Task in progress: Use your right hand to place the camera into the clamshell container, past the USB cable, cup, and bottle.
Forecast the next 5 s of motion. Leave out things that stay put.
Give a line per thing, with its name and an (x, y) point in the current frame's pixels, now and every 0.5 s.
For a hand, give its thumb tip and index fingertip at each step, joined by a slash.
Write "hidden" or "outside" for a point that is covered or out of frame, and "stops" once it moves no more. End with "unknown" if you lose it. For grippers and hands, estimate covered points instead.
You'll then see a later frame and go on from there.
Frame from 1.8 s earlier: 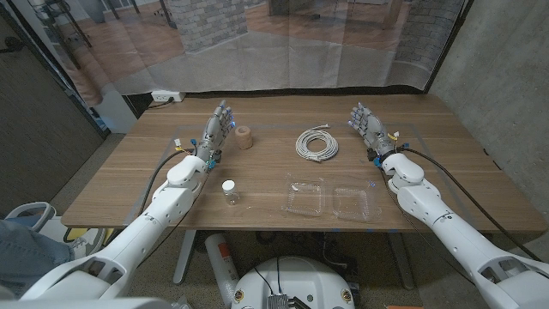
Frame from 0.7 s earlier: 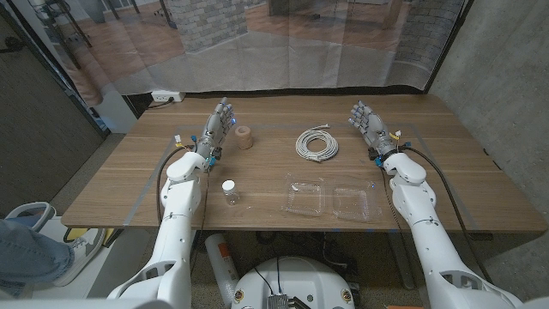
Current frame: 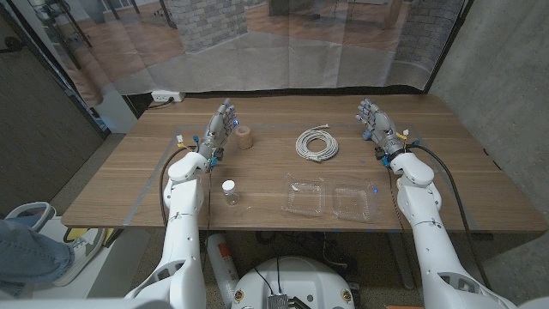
right robot hand: (371, 106)/(366, 99) (372, 104)/(367, 98) (374, 103)/(369, 97) (374, 101)/(370, 96) (374, 99)/(372, 94) (372, 98)/(372, 93) (369, 98)/(373, 91) (366, 100)/(372, 91) (363, 102)/(370, 90) (361, 105)/(368, 92) (359, 108)/(367, 94)

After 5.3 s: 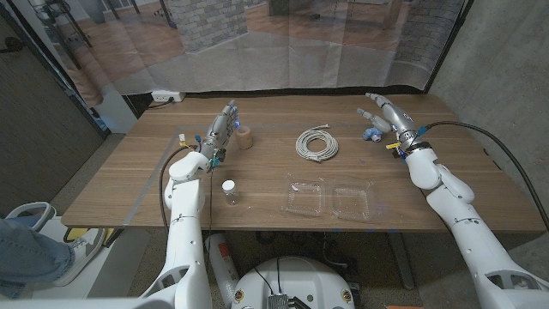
right robot hand: (358, 110)/(365, 94) (357, 113)/(365, 96) (357, 117)/(364, 98) (354, 120)/(361, 99) (354, 123)/(359, 100) (355, 126)/(359, 100) (357, 127)/(360, 102) (359, 129)/(361, 105) (361, 130)/(362, 107) (364, 132)/(363, 111) (365, 134)/(365, 115)

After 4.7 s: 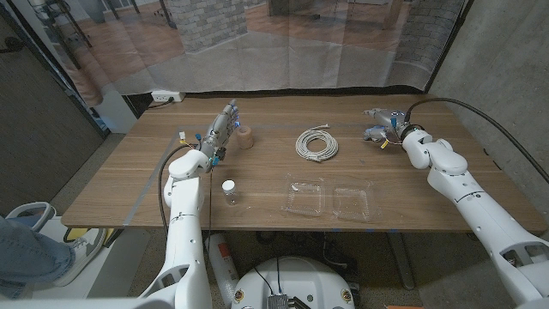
blue toy camera: (373, 134) (373, 134) (373, 134) (373, 134) (374, 134) (376, 134) (377, 134) (377, 130) (379, 126) stops
right robot hand: (365, 132)/(364, 112) (365, 136)/(365, 116) (366, 139)/(367, 120) (368, 140)/(368, 124) (369, 139)/(369, 126) (371, 138)/(370, 126) (372, 138)/(371, 126) (373, 135)/(371, 124) (375, 130)/(373, 120) stops

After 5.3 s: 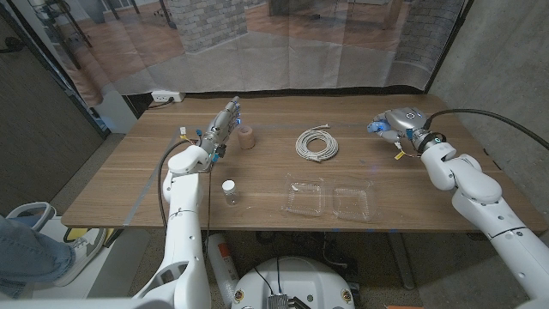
blue toy camera: (378, 127) (379, 129) (379, 130) (380, 131) (378, 133) (376, 135) (374, 138) (372, 141) (370, 146) (368, 151) (366, 157)
right robot hand: (377, 132)/(372, 120) (377, 134)/(373, 122) (378, 136)/(373, 123) (379, 137)/(372, 123) (379, 139)/(371, 125) (377, 142)/(368, 128) (375, 145)/(366, 131) (375, 149)/(365, 133) (373, 154)/(362, 138) (371, 159)/(360, 143) (369, 164)/(358, 148)

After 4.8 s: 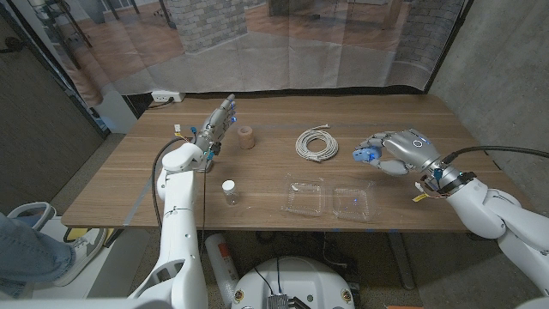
blue toy camera: (367, 154) (365, 160) (363, 168) (362, 175) (359, 182) (355, 187) (352, 192) (352, 197) (353, 201) stops
right robot hand: (370, 162)/(359, 146) (369, 168)/(356, 152) (367, 176)/(353, 160) (365, 182)/(352, 167) (363, 188)/(349, 174) (359, 194)/(345, 179) (356, 198)/(342, 184) (357, 202)/(343, 188) (356, 206)/(344, 192) stops

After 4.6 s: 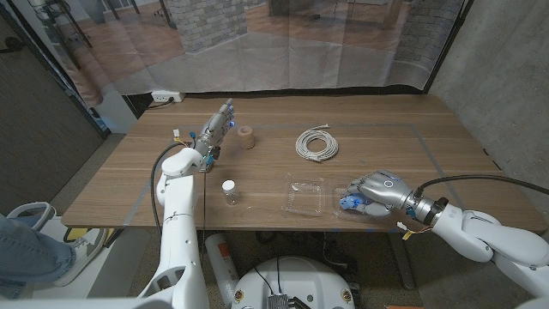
right robot hand: (356, 208)/(344, 193) (357, 208)/(344, 193) (357, 208)/(344, 193) (358, 208)/(344, 193) (356, 208)/(344, 191) (356, 207)/(344, 189) (357, 205)/(345, 186) (358, 203)/(346, 183) (358, 195)/(345, 178) (354, 188)/(344, 170) (350, 183)/(343, 164)

